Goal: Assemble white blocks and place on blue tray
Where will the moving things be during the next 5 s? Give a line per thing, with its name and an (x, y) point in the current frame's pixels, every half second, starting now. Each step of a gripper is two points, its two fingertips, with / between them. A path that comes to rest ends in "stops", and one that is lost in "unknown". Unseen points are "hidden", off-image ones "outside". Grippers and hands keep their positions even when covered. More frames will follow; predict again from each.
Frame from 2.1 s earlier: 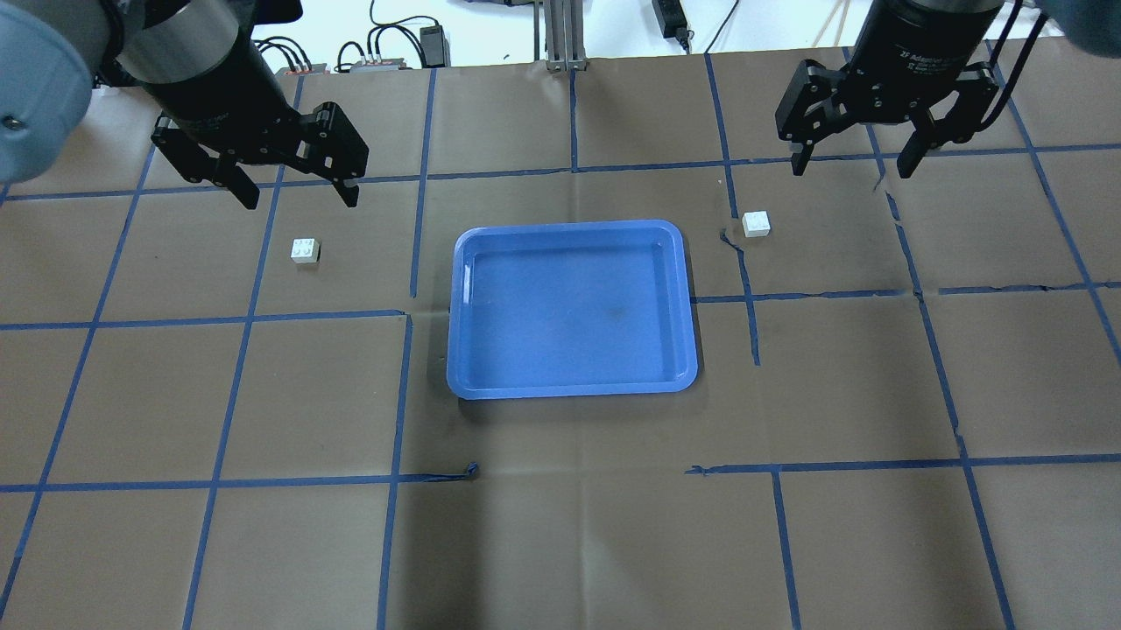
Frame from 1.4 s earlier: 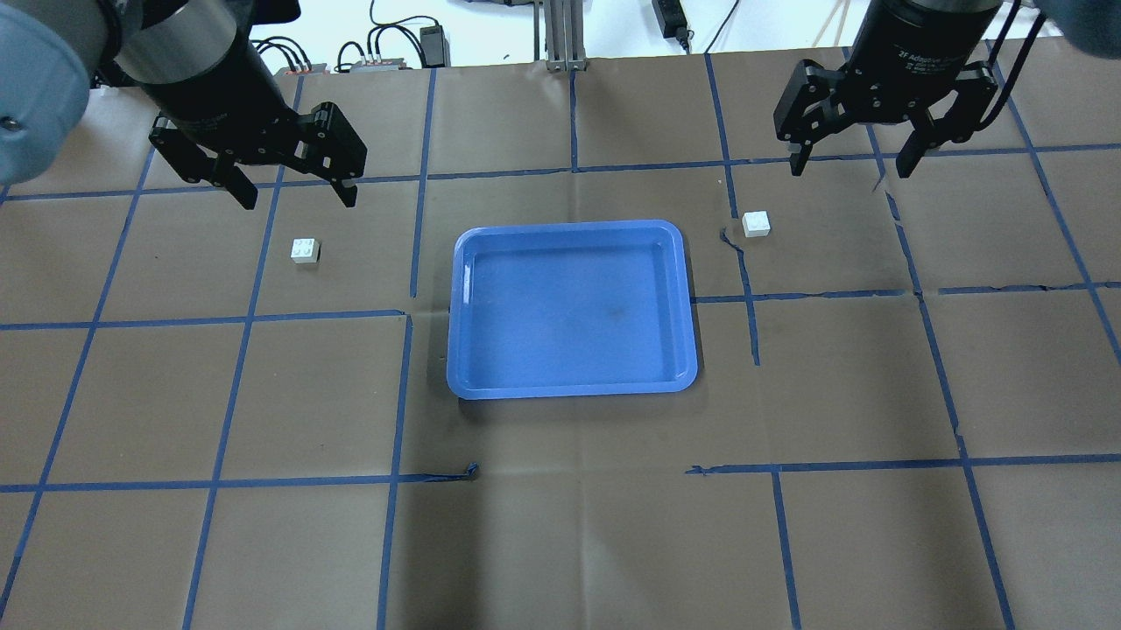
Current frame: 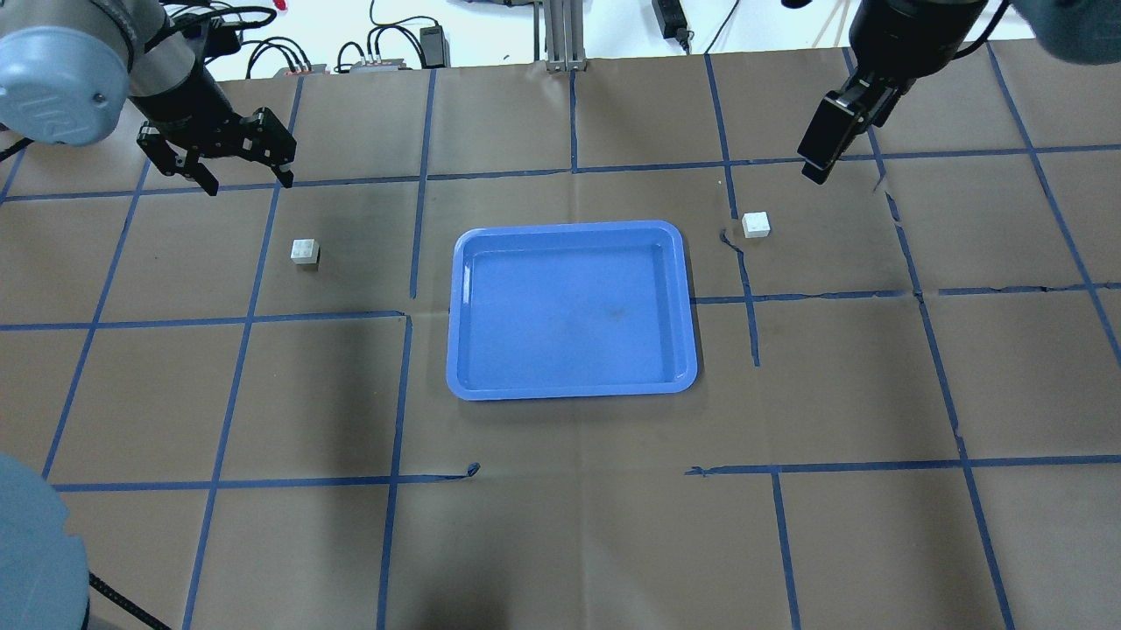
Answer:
small white block: (305, 250) (305, 250) (305, 250) (305, 249) (305, 247) (368, 235) (486, 254) (521, 271) (537, 285) (544, 282) (559, 308)
small white block: (755, 224) (755, 224) (755, 224) (755, 224) (755, 224) (755, 224) (755, 224) (755, 223) (755, 222) (754, 215) (764, 195)
robot's left gripper: (217, 189)/(286, 181) (258, 214)/(316, 207) (278, 241)/(332, 237) (289, 247)/(332, 245) (297, 245)/(318, 245) (368, 230)/(390, 232) (481, 247)/(504, 248) (530, 281)/(553, 286) (536, 274)/(549, 291) (547, 271)/(553, 290) (562, 298)/(567, 319)
robot's right gripper: (813, 176)/(868, 125) (831, 160)/(833, 92) (851, 148)/(834, 86) (828, 167)/(811, 114) (794, 193)/(778, 144) (773, 225)/(760, 177) (767, 244)/(754, 196) (765, 243)/(752, 199) (759, 233)/(752, 209) (758, 226)/(753, 207) (768, 203)/(763, 183)

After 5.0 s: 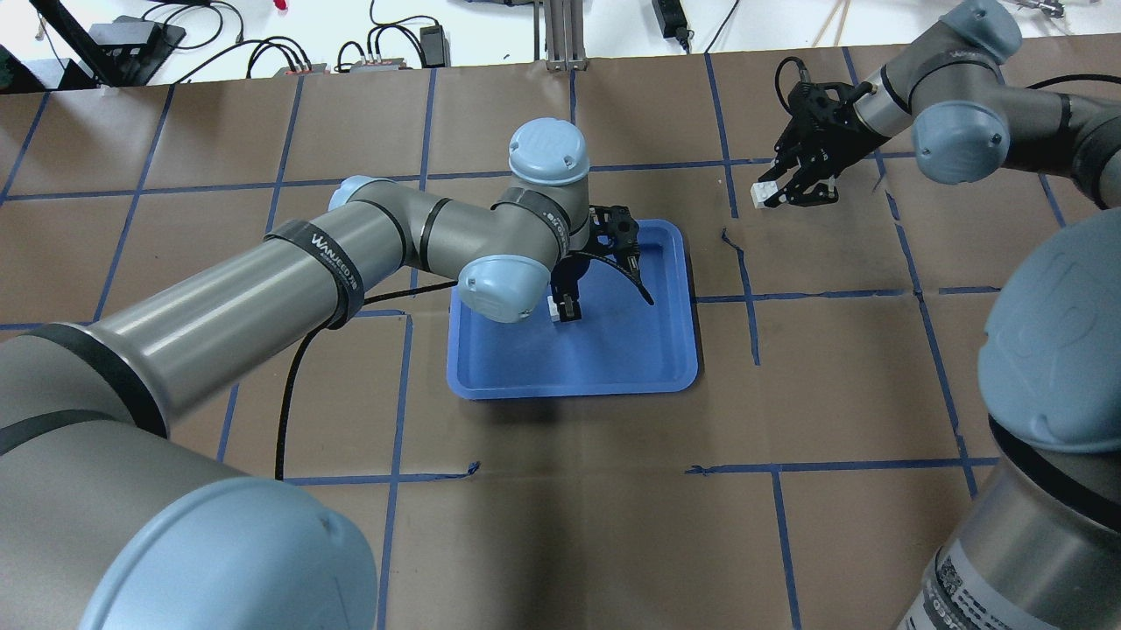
small white block: (764, 194) (759, 205) (755, 216) (736, 229) (675, 248) (614, 267) (597, 283) (588, 291) (587, 298) stops
robot's left gripper: (562, 297)/(566, 318) (565, 292)/(572, 328) (552, 250)/(565, 305) (490, 230)/(513, 290) (427, 228)/(485, 273) (329, 207)/(412, 221) (262, 199)/(353, 197) (248, 189)/(342, 184) stops
robot's right gripper: (768, 203)/(763, 184) (774, 196)/(771, 176) (770, 223)/(769, 201) (737, 238)/(736, 216) (656, 246)/(658, 224) (606, 277)/(608, 254) (598, 294)/(599, 272) (588, 303)/(589, 281) (587, 310)/(589, 289) stops

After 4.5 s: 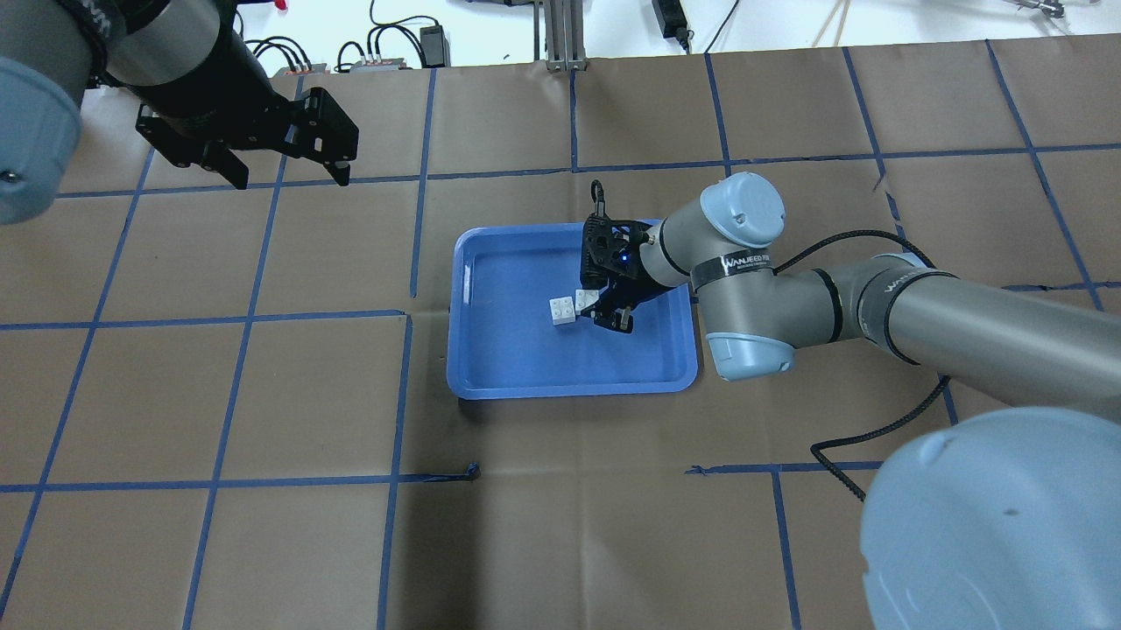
robot's left gripper: (249, 181)/(342, 177) (250, 183)/(343, 179) (251, 188)/(344, 184) (253, 190)/(345, 187) (254, 193)/(346, 190) (256, 195)/(347, 192) (258, 199)/(349, 196) (259, 200)/(350, 197) (261, 202)/(352, 200) (263, 211)/(354, 208) (263, 211)/(354, 209)
robot's right gripper: (586, 312)/(588, 291) (582, 315)/(583, 293) (580, 316)/(582, 294) (581, 317)/(582, 296) (582, 320)/(583, 299) (580, 320)/(582, 299) (579, 321)/(580, 300) (579, 325)/(581, 299) (579, 325)/(581, 295) (585, 320)/(593, 265) (612, 283)/(628, 228)

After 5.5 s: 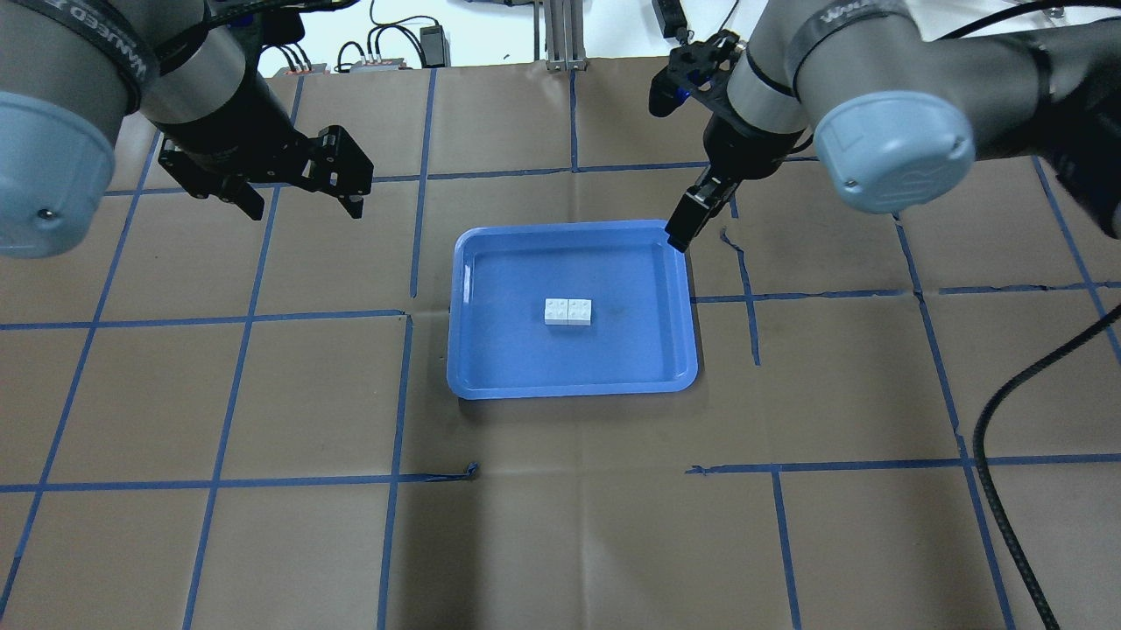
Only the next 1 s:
robot's right gripper: (677, 245)/(720, 200) (751, 223)/(827, 198) (769, 200)/(860, 189)

